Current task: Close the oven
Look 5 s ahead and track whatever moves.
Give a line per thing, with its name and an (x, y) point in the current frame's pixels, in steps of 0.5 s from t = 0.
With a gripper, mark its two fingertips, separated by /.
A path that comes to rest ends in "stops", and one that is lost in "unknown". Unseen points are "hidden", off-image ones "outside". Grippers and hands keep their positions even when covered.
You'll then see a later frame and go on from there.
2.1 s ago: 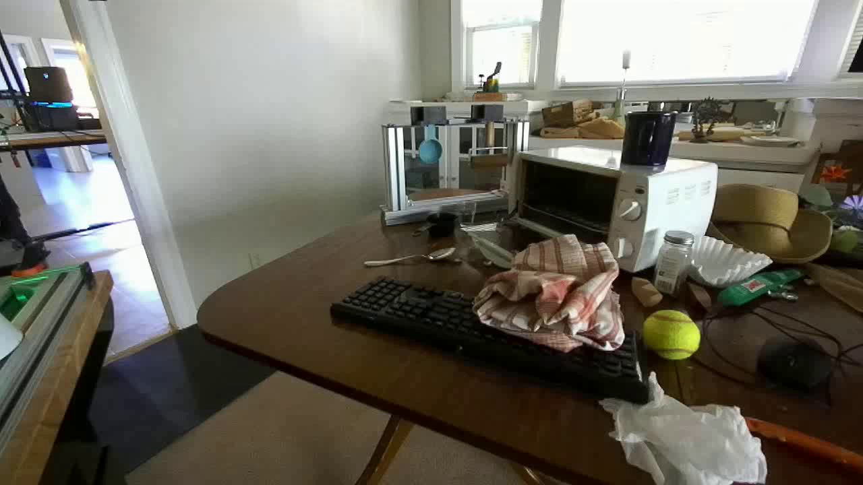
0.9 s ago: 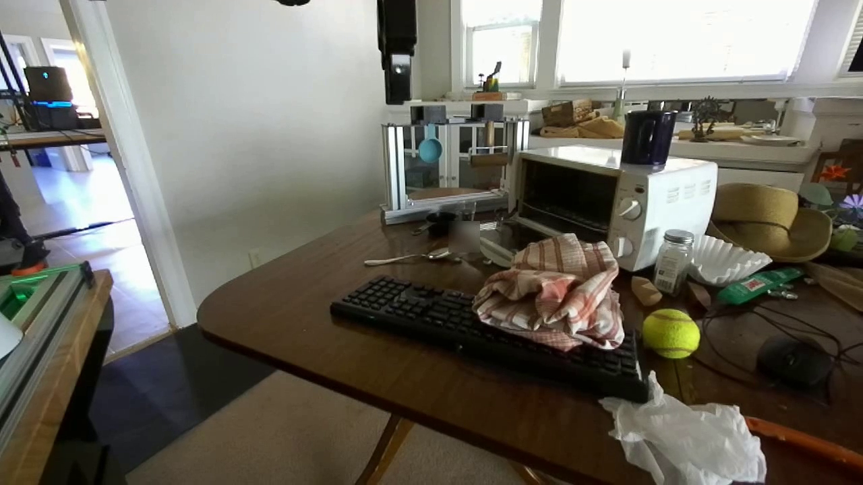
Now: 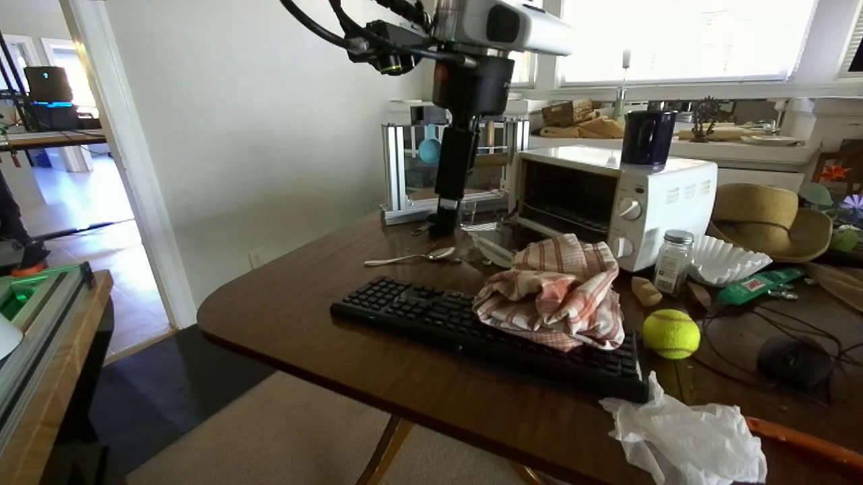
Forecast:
red and white plaid towel: (553, 294) (553, 294) (553, 294) (553, 295) (553, 296) (554, 297) (556, 298) (558, 300) (577, 315) (595, 330) (607, 336)
yellow tennis ball: (670, 334) (670, 334) (670, 334) (670, 334) (670, 334) (670, 334) (670, 334) (671, 335) (680, 341) (690, 347) (693, 348)
gripper: (446, 229)/(454, 201) (459, 260)/(464, 222) (528, 302)/(522, 251) (568, 324)/(548, 270) (570, 341)/(547, 285) (568, 338)/(550, 297) (561, 335)/(553, 317) (571, 320)/(567, 308) (631, 317)/(627, 303) (600, 346)/(598, 331) (658, 295)/(640, 256)

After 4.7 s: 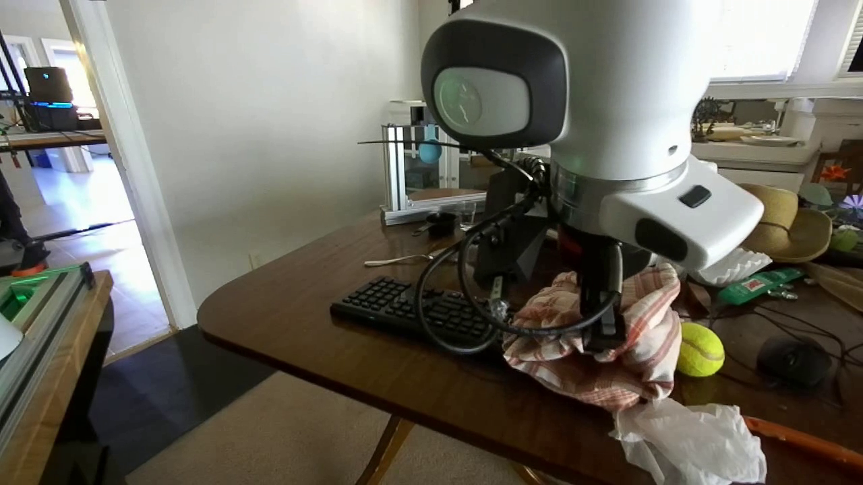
gripper: (593, 349)/(589, 325) (669, 252)/(640, 214) (559, 218)/(542, 188) (479, 155)/(465, 128) (436, 122)/(416, 97) (426, 148)/(403, 126) (424, 175)/(404, 154) (421, 221)/(413, 213) (432, 239)/(431, 239) (453, 252)/(453, 252) (458, 253)/(457, 253)

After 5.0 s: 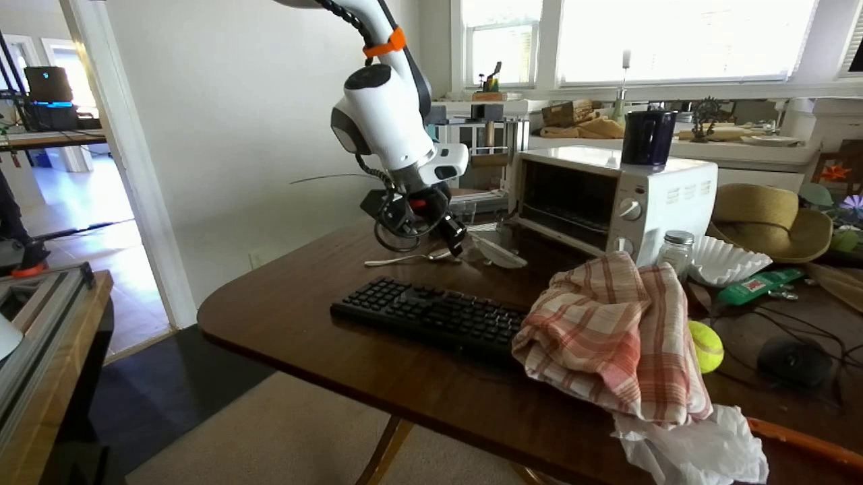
glass oven door with white handle: (531, 243) (531, 243) (531, 243) (531, 243) (532, 242) (537, 237) (545, 228) (548, 221) stops
gripper: (458, 253)/(457, 253) (468, 255)/(468, 255) (475, 265)/(475, 265) (489, 260)/(489, 260) (490, 259)/(490, 259) (494, 251)/(494, 251) (507, 227)/(507, 227) (523, 194)/(523, 194) (528, 188)/(527, 188) (546, 177)/(546, 177) (522, 219)/(521, 219)

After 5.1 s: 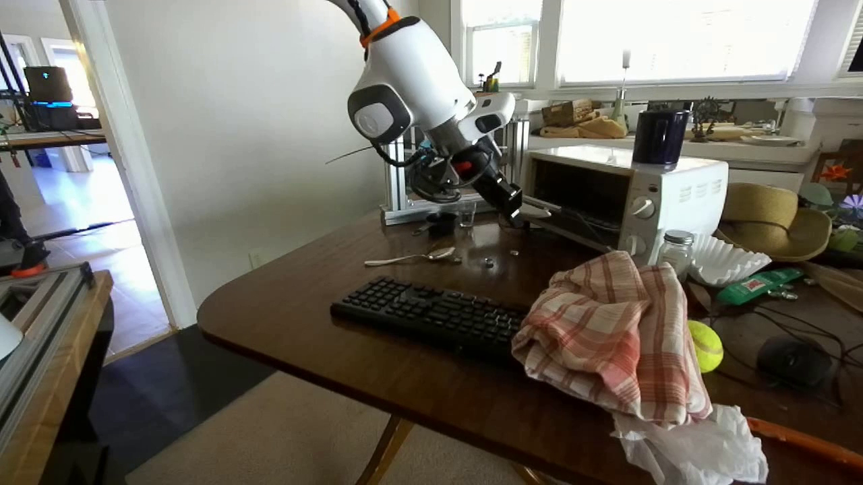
glass oven door with white handle: (549, 218) (549, 218) (549, 218) (551, 215) (556, 210) (564, 203) stops
gripper: (518, 225)/(517, 225) (508, 225)/(507, 225) (513, 226)/(513, 226) (522, 219)/(522, 219) (530, 209)/(530, 208) (541, 187)/(541, 186) (546, 196)/(545, 196) (553, 194)/(553, 194) (560, 200)/(559, 199) (566, 201)/(566, 201) (572, 201)/(572, 201)

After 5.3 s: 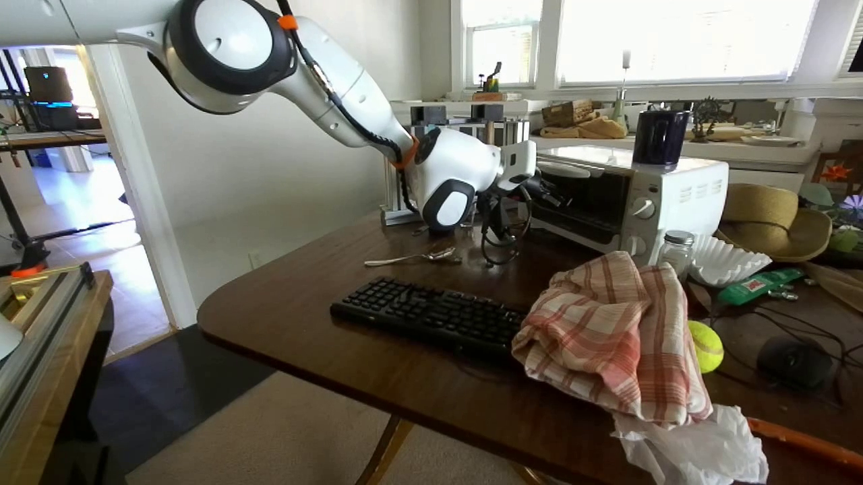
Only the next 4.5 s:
gripper: (574, 202)/(574, 202) (579, 202)/(578, 202) (580, 201)/(580, 200) (581, 200)/(581, 200) (588, 209)/(588, 209) (591, 205)/(591, 205) (601, 184)/(596, 184) (600, 173)/(570, 173) (563, 153)/(525, 149) (553, 145)/(518, 140)

